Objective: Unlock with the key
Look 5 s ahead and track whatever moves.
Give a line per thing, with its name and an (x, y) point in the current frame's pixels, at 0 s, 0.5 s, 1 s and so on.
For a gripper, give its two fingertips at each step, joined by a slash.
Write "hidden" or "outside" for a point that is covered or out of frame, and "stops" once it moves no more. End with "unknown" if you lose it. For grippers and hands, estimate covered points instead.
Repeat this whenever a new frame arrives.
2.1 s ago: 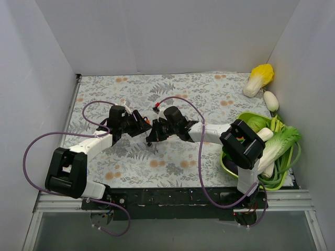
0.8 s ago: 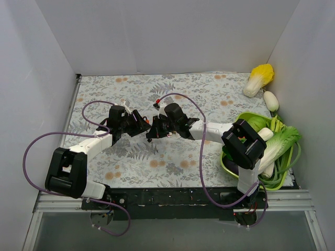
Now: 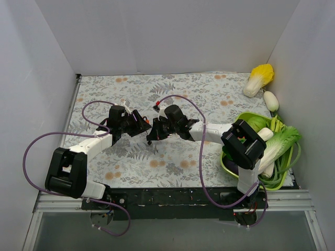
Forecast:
orange and black padlock: (146, 122) (146, 122) (146, 122) (146, 122) (147, 120) (147, 118) (147, 116) (148, 114) (151, 111) stops
black-headed keys: (149, 138) (149, 138) (150, 138) (149, 137) (149, 135) (149, 133) (149, 131) (150, 130) (152, 127) (155, 127) (157, 125)
robot's left gripper: (145, 130)/(151, 126) (145, 130)/(151, 126) (145, 130)/(151, 126) (145, 129)/(151, 126) (145, 128)/(151, 124) (145, 126)/(151, 122) (145, 124)/(151, 120) (147, 121)/(153, 119) stops
robot's right gripper: (148, 138)/(148, 138) (148, 139)/(148, 139) (148, 137)/(148, 137) (148, 137)/(148, 137) (148, 136)/(148, 136) (148, 133)/(148, 133) (148, 130)/(148, 130) (150, 128)/(150, 128) (152, 126)/(152, 126) (154, 126)/(154, 126) (155, 122)/(155, 122)

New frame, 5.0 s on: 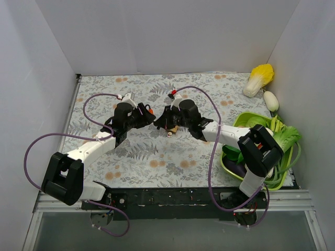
orange and black padlock: (150, 112) (148, 114) (144, 117) (141, 119) (141, 120) (141, 119) (142, 116) (144, 113) (149, 113) (146, 121) (151, 133)
black-headed keys: (157, 124) (157, 125) (154, 128) (151, 129) (150, 129) (150, 129) (150, 128) (151, 127) (152, 129) (146, 135) (151, 150)
robot's left gripper: (148, 119)/(155, 117) (149, 123)/(155, 118) (147, 125)/(151, 120) (145, 127)/(149, 121) (146, 129)/(150, 122) (146, 128)/(150, 122) (146, 125)/(151, 120) (147, 122)/(152, 119) (151, 122)/(157, 119) (144, 127)/(150, 127) (151, 138)/(153, 143)
robot's right gripper: (155, 122)/(155, 122) (155, 123)/(155, 123) (152, 125)/(152, 125) (150, 127)/(150, 127) (148, 127)/(148, 127) (148, 126)/(148, 126) (148, 125)/(148, 125) (149, 123)/(149, 123) (154, 126)/(157, 124) (167, 141)/(173, 137) (162, 128)/(164, 118)

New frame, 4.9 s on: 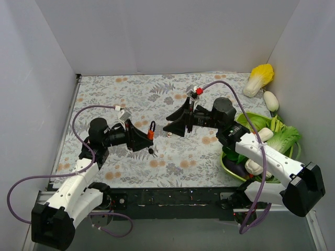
black-headed keys: (151, 150) (151, 149) (151, 149) (146, 151) (148, 149) (148, 150) (147, 150) (146, 150) (143, 147) (145, 142) (149, 137)
robot's left gripper: (150, 137)/(153, 142) (152, 141)/(154, 146) (150, 138)/(153, 143) (151, 139)/(153, 145) (147, 137)/(152, 141) (147, 138)/(152, 142) (148, 139)/(153, 143) (148, 139)/(154, 143) (144, 139)/(151, 141) (144, 137)/(151, 139) (149, 129)/(157, 132)
robot's right gripper: (163, 128)/(166, 119) (153, 129)/(156, 120) (148, 131)/(153, 124) (163, 125)/(169, 120) (154, 124)/(160, 121) (144, 126)/(151, 124) (139, 125)/(146, 124) (140, 124)/(147, 123) (175, 107)/(184, 106) (188, 115)/(199, 113) (191, 116)/(202, 114)

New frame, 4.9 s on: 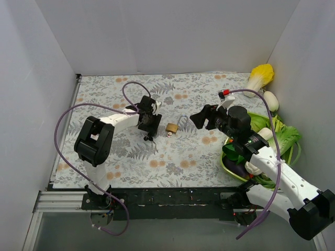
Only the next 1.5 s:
black-headed keys: (149, 138) (149, 133) stops
robot's left gripper: (148, 131)/(156, 133) (151, 125)/(159, 128) (149, 122)/(165, 128) (110, 113)/(127, 106)

